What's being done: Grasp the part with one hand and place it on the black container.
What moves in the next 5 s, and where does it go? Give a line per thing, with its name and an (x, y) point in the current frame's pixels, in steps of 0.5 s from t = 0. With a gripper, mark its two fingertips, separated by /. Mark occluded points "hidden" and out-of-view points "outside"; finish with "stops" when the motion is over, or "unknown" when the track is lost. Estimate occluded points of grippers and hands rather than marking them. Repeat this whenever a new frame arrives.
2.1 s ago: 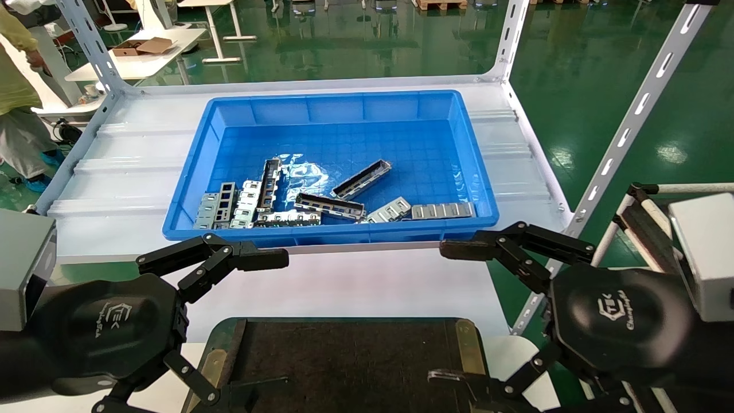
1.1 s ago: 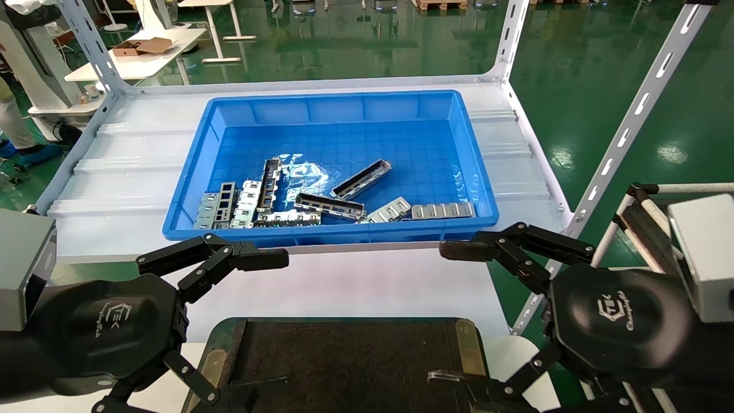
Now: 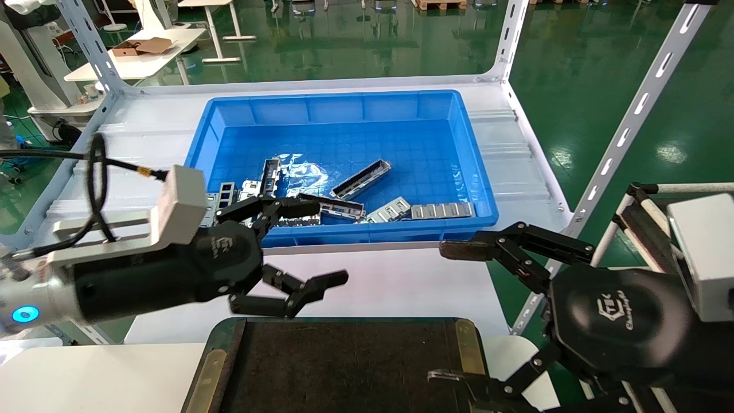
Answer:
long silver metal part: (361, 180) (361, 180) (361, 180) (361, 180) (361, 180) (361, 180) (362, 179) (365, 173) (371, 142) (389, 143) (397, 198)
robot's left gripper: (328, 257)/(308, 199) (362, 202)/(336, 161) (378, 179)/(349, 147) (374, 173)/(343, 147) (371, 177)/(339, 153) (367, 184)/(339, 163) (362, 181)/(345, 169) (361, 169)/(352, 163) (365, 139)/(357, 133) (377, 134)/(369, 127) (395, 184)/(388, 174)
robot's right gripper: (455, 370)/(459, 268) (455, 370)/(459, 268) (455, 370)/(459, 268) (455, 370)/(459, 268) (455, 369)/(459, 268) (450, 362)/(455, 272) (440, 340)/(444, 287) (437, 319)/(438, 303) stops

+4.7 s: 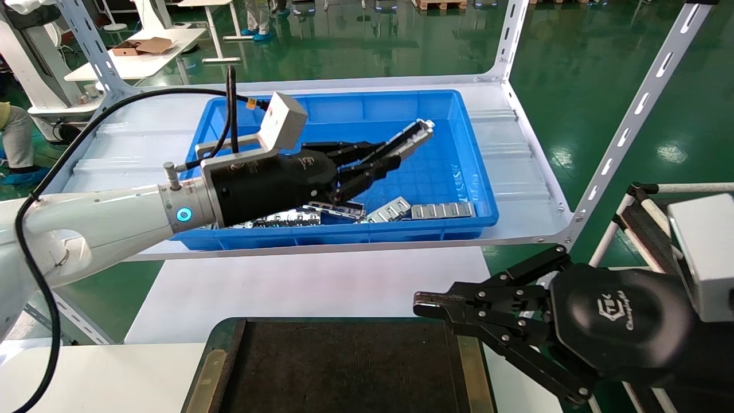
long silver metal part: (397, 147) (398, 231) (398, 316) (397, 380) (387, 366) (384, 355) (385, 349) (387, 357) (385, 358) stops
robot's left gripper: (384, 148)/(377, 139) (399, 222)/(393, 211) (398, 335)/(392, 323) (386, 383)/(378, 374) (379, 369)/(370, 365) (379, 356)/(371, 355) (381, 347)/(373, 348) (382, 356)/(374, 357) (381, 359)/(372, 360) stops

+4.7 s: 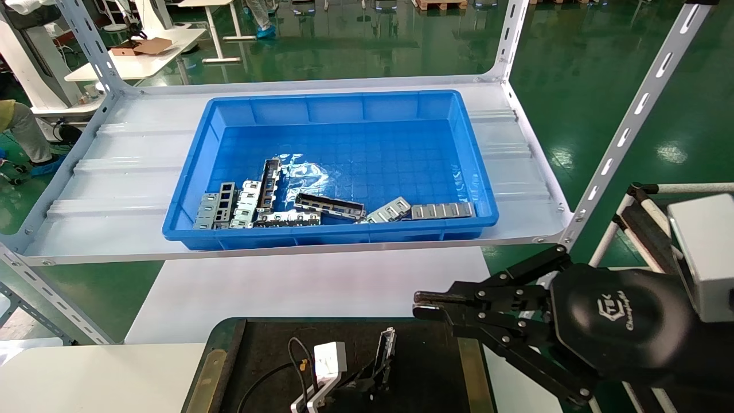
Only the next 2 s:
robot's left gripper: (378, 364)/(369, 364) (382, 358)/(366, 359) (389, 353)/(361, 354) (390, 370)/(356, 358) (361, 385)/(330, 356)
robot's right gripper: (437, 314)/(437, 309) (437, 323)/(439, 300) (443, 346)/(447, 283) (452, 364)/(456, 271) (455, 370)/(459, 268)

